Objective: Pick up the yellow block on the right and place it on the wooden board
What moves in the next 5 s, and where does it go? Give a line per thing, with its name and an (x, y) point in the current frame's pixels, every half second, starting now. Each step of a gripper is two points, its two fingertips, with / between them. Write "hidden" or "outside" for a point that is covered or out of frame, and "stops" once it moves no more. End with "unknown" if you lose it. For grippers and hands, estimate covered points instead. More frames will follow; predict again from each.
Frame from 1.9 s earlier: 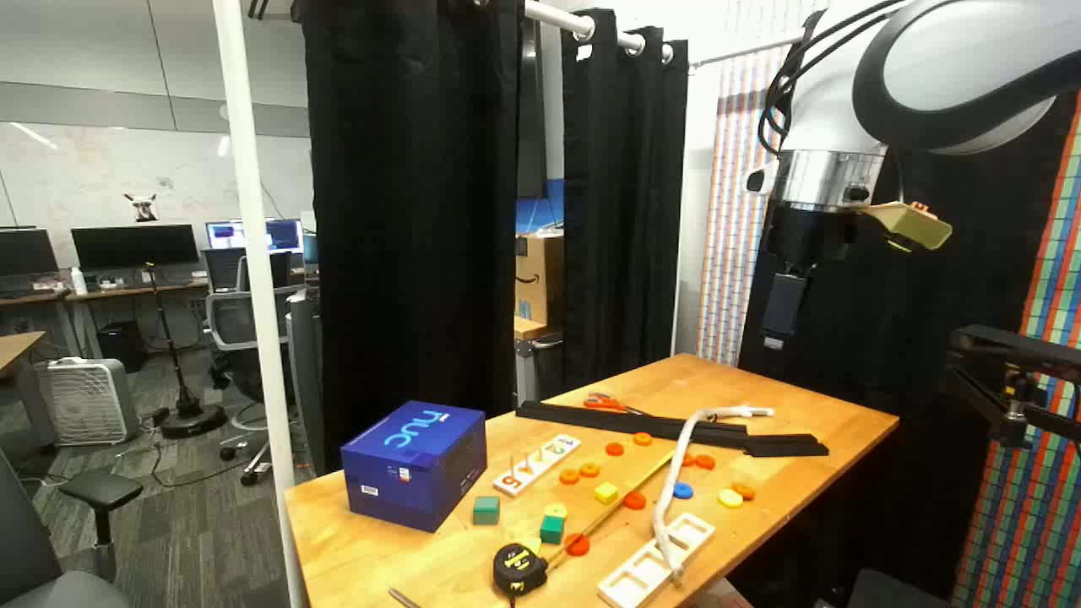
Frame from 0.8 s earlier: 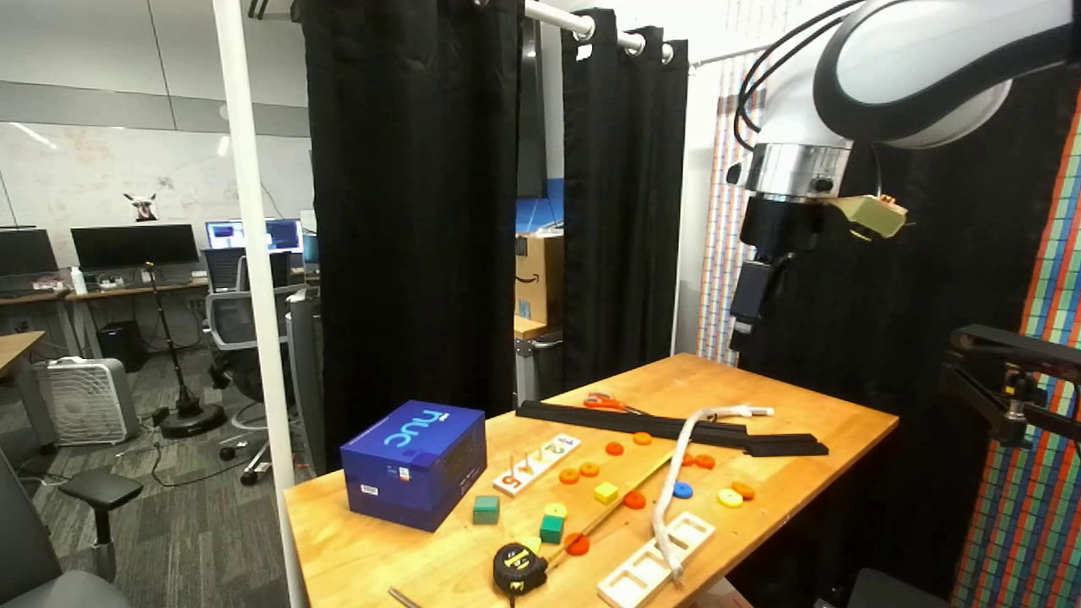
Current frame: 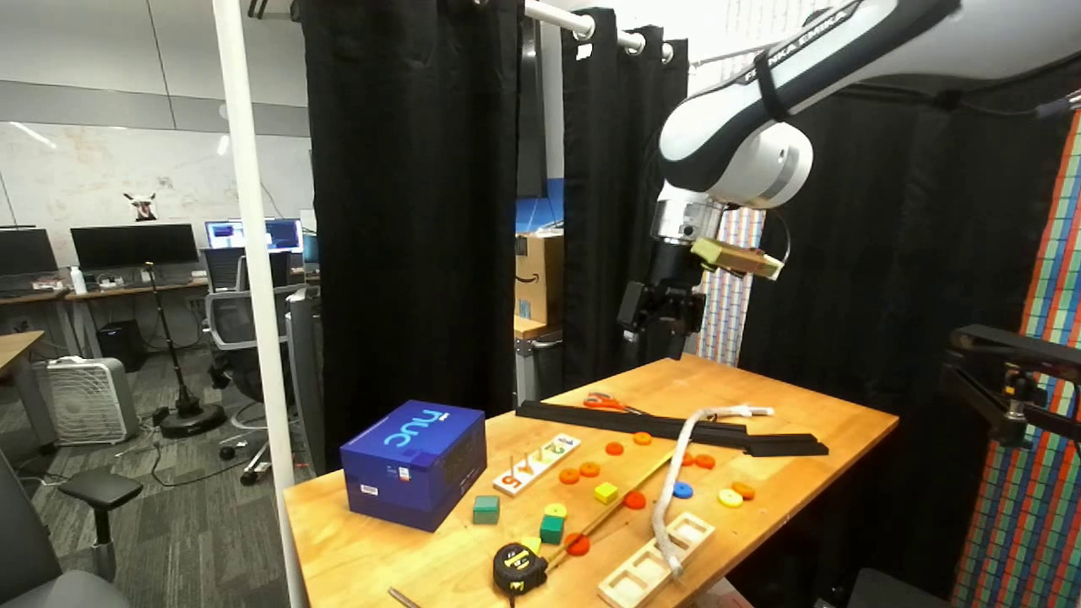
gripper: (674, 357)/(636, 358) (656, 394)/(615, 393) (642, 422)/(601, 425) (627, 457)/(589, 465) (637, 472)/(600, 485) (637, 471)/(601, 486) (630, 472)/(593, 487) (625, 480)/(589, 495) (623, 487)/(594, 499) (616, 486)/(602, 492) (621, 481)/(606, 487)

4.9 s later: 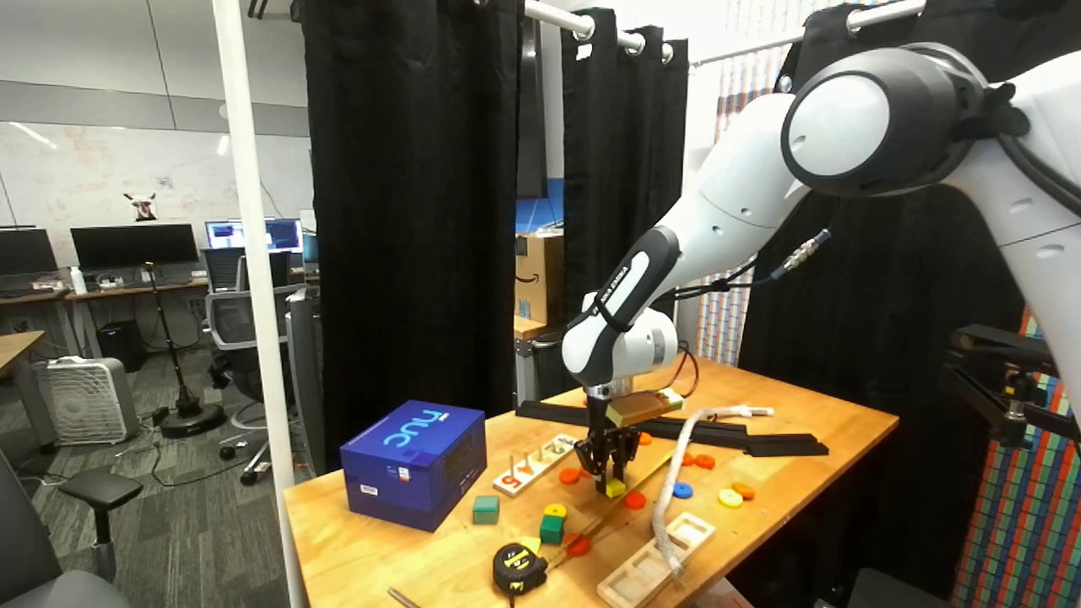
yellow square block: (613, 488) (626, 469) (620, 485) (612, 504) (617, 528) (624, 552) (630, 576) (632, 584) (635, 581) (637, 578) (649, 561)
gripper: (618, 485)/(604, 491) (631, 465)/(616, 472) (628, 461)/(613, 467) (618, 499)/(600, 505) (624, 536)/(605, 543) (639, 559)/(620, 567) (635, 572)/(616, 580) (637, 581)/(619, 589) (639, 578)/(621, 586) (641, 574)/(621, 582) (654, 558)/(611, 574)

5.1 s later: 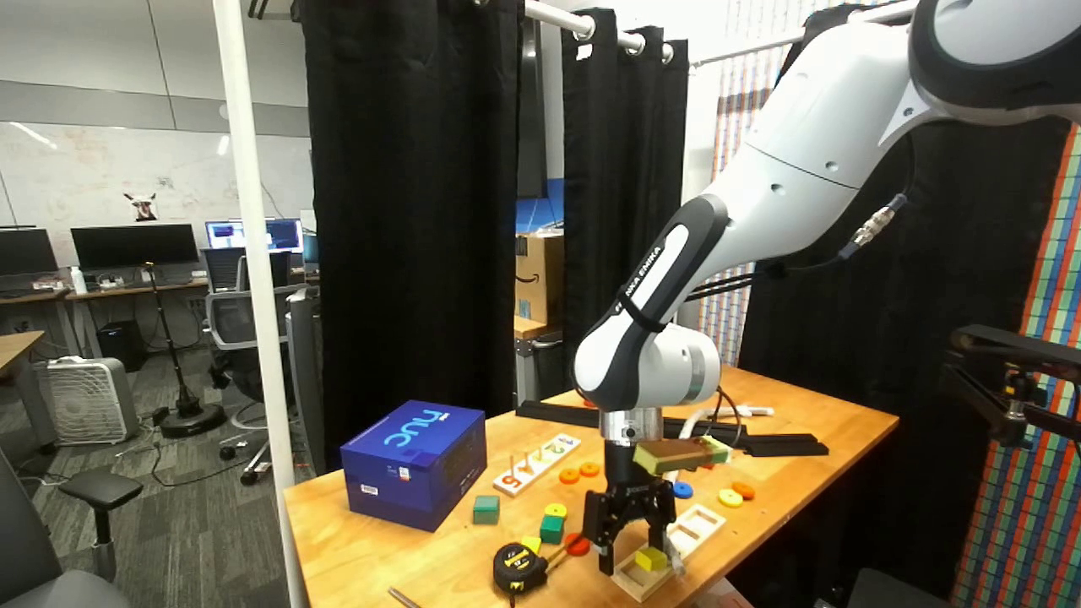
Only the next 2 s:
gripper: (655, 557)/(610, 573) (655, 555)/(610, 571) (656, 549)/(611, 564) (689, 478)/(641, 491) (754, 402)/(711, 421)

